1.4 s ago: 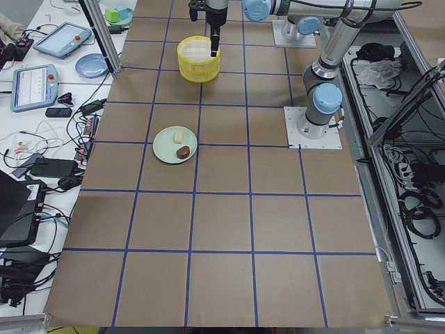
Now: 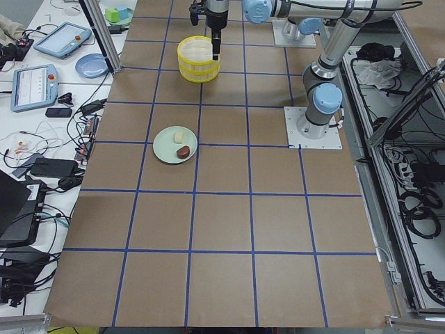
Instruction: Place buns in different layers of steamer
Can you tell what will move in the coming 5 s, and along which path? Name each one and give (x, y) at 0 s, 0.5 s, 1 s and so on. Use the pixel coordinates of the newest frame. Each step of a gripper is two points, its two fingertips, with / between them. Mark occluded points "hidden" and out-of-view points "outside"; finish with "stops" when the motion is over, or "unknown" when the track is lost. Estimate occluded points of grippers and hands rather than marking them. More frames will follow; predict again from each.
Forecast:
yellow upper steamer layer: (199, 54) (199, 48) (200, 42) (201, 34) (207, 22) (212, 9) (216, 1) (216, 1) (216, 1) (217, 1) (219, 1)
pale cream bun: (179, 136) (179, 136) (179, 136) (179, 136) (179, 136) (179, 136) (179, 136) (178, 136) (178, 135) (180, 113) (182, 88)
robot's left gripper: (215, 60)/(215, 47) (215, 65)/(214, 51) (206, 93)/(209, 77) (190, 115)/(195, 100) (177, 131)/(183, 116) (170, 138)/(176, 123) (172, 143)/(177, 128) (176, 141)/(178, 133) (176, 136)/(177, 134) (173, 125)/(173, 124) (174, 89)/(174, 88)
robot's right gripper: (207, 20)/(208, 10) (200, 46)/(202, 36) (201, 45)/(201, 42) (206, 17)/(206, 16) outside outside outside outside outside outside outside

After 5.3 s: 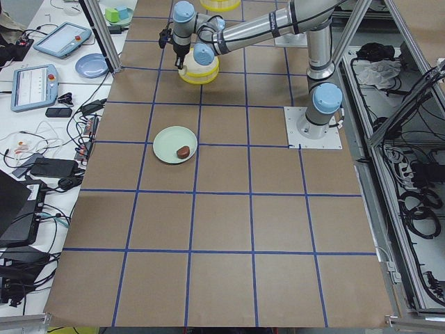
yellow upper steamer layer: (220, 1) (222, 2) (222, 2) (222, 2) (222, 4) (219, 12) (211, 27) (203, 41) (200, 49) (200, 54) (199, 54)
pale cream bun: (183, 70) (191, 61) (195, 56) (190, 61) hidden hidden hidden hidden hidden hidden hidden
robot's left gripper: (181, 69)/(181, 68) (193, 55)/(193, 53) (197, 55)/(197, 53) (192, 62)/(195, 50) (178, 86)/(182, 73) (175, 115)/(178, 101) (174, 136)/(179, 121) (175, 144)/(179, 129) (177, 151)/(181, 135) (177, 154)/(182, 138) (178, 156)/(184, 141)
robot's right gripper: outside outside outside outside outside outside (216, 11)/(216, 10) (206, 33)/(207, 32) (205, 40)/(205, 39) (205, 43)/(205, 42) (202, 44)/(203, 43)

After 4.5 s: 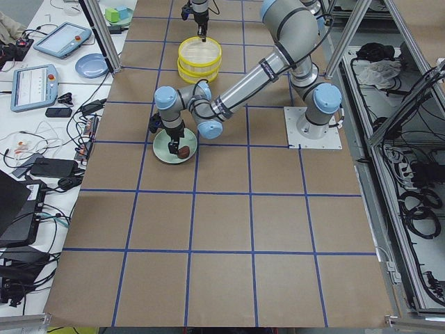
brown bun: (183, 152) (183, 151) (184, 150) (184, 149) (179, 137) (177, 91) (181, 67) (186, 58) (192, 50) (193, 56) (193, 58)
robot's left gripper: (177, 154)/(182, 138) (178, 156)/(184, 141) (180, 156)/(185, 145) (180, 152)/(181, 149) (174, 136)/(174, 133) (172, 93)/(172, 92) (181, 63)/(181, 62) (189, 54)/(189, 52) (191, 55)/(190, 48) (190, 59)/(189, 44) (180, 72)/(182, 57)
robot's right gripper: (205, 43)/(205, 42) (202, 44)/(203, 43) (203, 45)/(203, 45) (202, 35)/(204, 29) (216, 1)/outside outside outside outside outside stops

